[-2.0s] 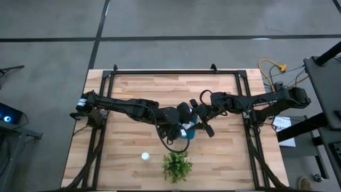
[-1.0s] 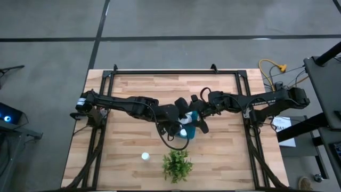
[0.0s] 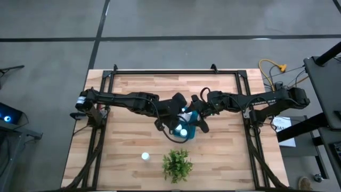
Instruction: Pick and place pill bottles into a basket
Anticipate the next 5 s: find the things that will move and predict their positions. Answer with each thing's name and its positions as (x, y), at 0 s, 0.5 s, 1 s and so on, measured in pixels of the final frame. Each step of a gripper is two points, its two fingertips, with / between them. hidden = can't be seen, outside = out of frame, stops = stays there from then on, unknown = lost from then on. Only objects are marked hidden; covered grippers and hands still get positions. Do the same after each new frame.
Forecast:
white pill bottle: (184, 117) (177, 119) (170, 121) (174, 116) (178, 114) (182, 115) (182, 115) hidden hidden hidden hidden
robot's left gripper: (183, 112)/(179, 116) (175, 114)/(171, 118) (170, 116)/(166, 120) (172, 111)/(169, 116) (176, 108)/(174, 114) (182, 110)/(179, 115) (181, 110)/(178, 115) (184, 110)/(181, 114) (184, 112)/(180, 116) stops
robot's right gripper: (185, 125)/(182, 115) (185, 121)/(183, 111) (186, 111)/(185, 106) (198, 107)/(198, 107) (211, 112)/(211, 112) (212, 115)/(212, 115) stops

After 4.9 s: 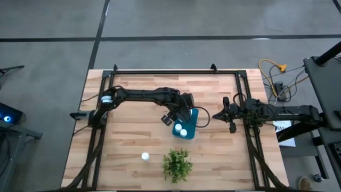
robot's left gripper: (183, 113)/(179, 117) (186, 114)/(182, 117) (191, 115)/(187, 119) (193, 116)/(189, 120) (192, 116)/(188, 119) (191, 117)/(188, 121) (194, 116)/(191, 120) (192, 116)/(188, 120) stops

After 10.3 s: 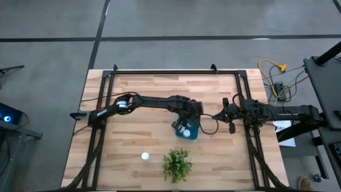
white pill bottle: (189, 124) (186, 122) (185, 121) stops
robot's left gripper: (191, 118)/(187, 122) (188, 117)/(184, 121) (186, 117)/(182, 121) (184, 117)/(181, 121) (185, 117)/(181, 121) (187, 117)/(183, 122) (188, 115)/(184, 121) (181, 116)/(177, 122) (171, 116)/(168, 123) (160, 118)/(158, 125) (152, 121)/(150, 128)

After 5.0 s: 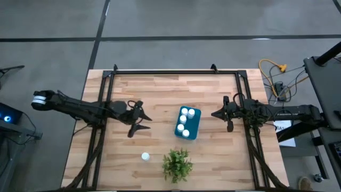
robot's left gripper: (152, 121)/(150, 128) (147, 128)/(145, 135) (142, 128)/(140, 135) (137, 132)/(134, 138) (137, 137)/(133, 143) (136, 139)/(132, 145) (139, 137)/(133, 147) (141, 140)/(135, 150) (142, 145)/(135, 155) (145, 146)/(139, 156) (147, 151)/(140, 161)

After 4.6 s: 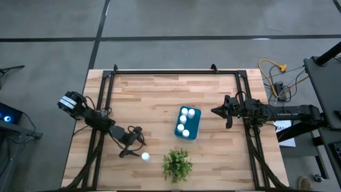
white pill bottle: (145, 157) (145, 157) (145, 157) (145, 157) (146, 156) (145, 151) (147, 144) (152, 137) (154, 132) (154, 132) (152, 135)
robot's left gripper: (146, 147)/(140, 157) (148, 152)/(141, 161) (152, 154)/(145, 164) (152, 156)/(146, 164) (151, 157)/(148, 162) (151, 153)/(147, 158) (152, 144)/(149, 149) (157, 135)/(153, 140) (158, 129)/(154, 134) (158, 132)/(154, 137) (159, 135)/(155, 140)
robot's right gripper: (211, 110)/(211, 110) (211, 110)/(211, 110) (211, 110)/(211, 110) (211, 110)/(211, 110) (211, 110)/(211, 110) (211, 110)/(211, 110) (211, 111)/(211, 111) (211, 113)/(211, 113) (198, 117)/(198, 117) (193, 118)/(193, 118) (196, 119)/(196, 119)

